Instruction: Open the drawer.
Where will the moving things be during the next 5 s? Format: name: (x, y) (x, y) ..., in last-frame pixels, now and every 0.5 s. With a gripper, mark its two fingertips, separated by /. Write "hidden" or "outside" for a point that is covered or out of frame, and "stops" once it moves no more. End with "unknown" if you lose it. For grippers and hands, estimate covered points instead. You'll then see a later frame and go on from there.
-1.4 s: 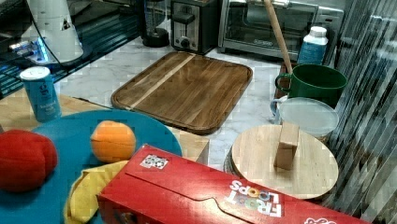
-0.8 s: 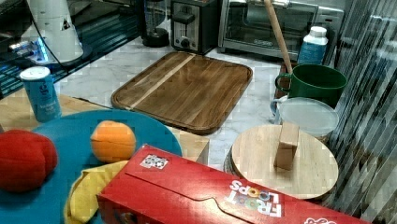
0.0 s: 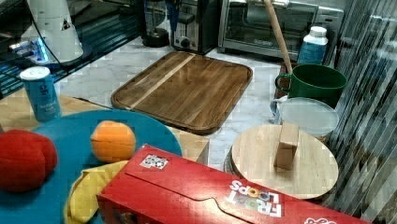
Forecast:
black robot gripper: (140, 35)/(174, 31) (118, 52)/(155, 45) (97, 69)/(136, 60) (100, 82)/(139, 71) (121, 92)/(156, 79) (123, 103)/(156, 93) (125, 115)/(156, 107) (126, 124)/(157, 118) (128, 123)/(161, 120) (130, 123)/(165, 121) (131, 123)/(169, 122)

